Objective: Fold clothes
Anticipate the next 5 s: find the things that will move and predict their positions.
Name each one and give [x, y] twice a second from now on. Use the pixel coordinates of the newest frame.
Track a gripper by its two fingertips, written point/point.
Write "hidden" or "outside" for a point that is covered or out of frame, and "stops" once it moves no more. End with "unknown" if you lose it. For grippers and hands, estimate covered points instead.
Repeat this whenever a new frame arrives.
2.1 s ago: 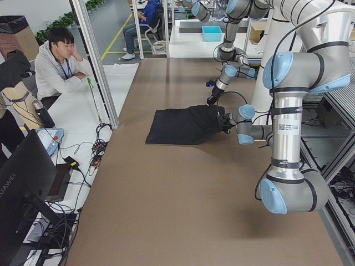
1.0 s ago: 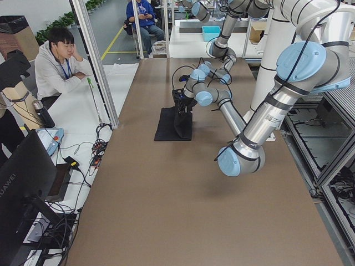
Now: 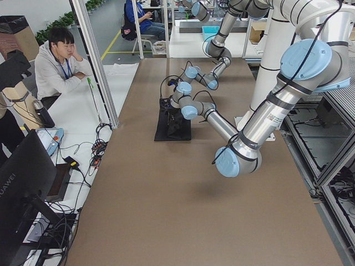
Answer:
left gripper: [169, 104]/[170, 103] [183, 104]/[184, 103] [189, 105]/[190, 104] [189, 106]/[190, 105] [182, 104]/[184, 103] [172, 104]/[172, 102] [159, 106]/[159, 104] [151, 105]/[151, 103] [154, 102]/[153, 100] [159, 101]/[159, 99] [160, 101]/[159, 99]
right gripper: [169, 123]/[170, 121] [169, 125]/[170, 123] [169, 126]/[170, 125] [169, 127]/[170, 126] [169, 127]/[170, 126] [169, 127]/[170, 126] [169, 127]/[170, 126] [170, 128]/[171, 126] [179, 128]/[179, 126] [190, 128]/[189, 125] [182, 130]/[182, 126]

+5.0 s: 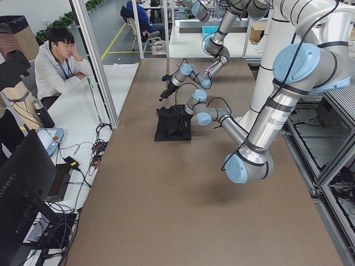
right gripper: [182, 130]/[181, 126] [181, 127]/[181, 124] [181, 124]/[180, 121] [180, 125]/[180, 121] [179, 127]/[179, 124] [174, 128]/[174, 125] [165, 128]/[164, 125] [166, 129]/[165, 126] [175, 130]/[174, 127] [185, 131]/[184, 128] [188, 129]/[187, 127]

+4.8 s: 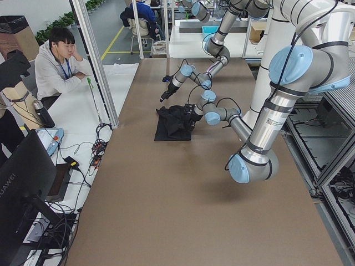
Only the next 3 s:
left gripper: [161, 102]/[160, 100] [161, 102]/[160, 100] [161, 103]/[160, 100] [161, 103]/[160, 100] [162, 100]/[161, 98] [167, 85]/[166, 84] [171, 71]/[171, 69]
right gripper: [190, 131]/[189, 129] [186, 127]/[185, 125] [172, 128]/[172, 126] [151, 133]/[151, 131] [135, 144]/[135, 141] [137, 180]/[138, 177] [140, 216]/[140, 213]

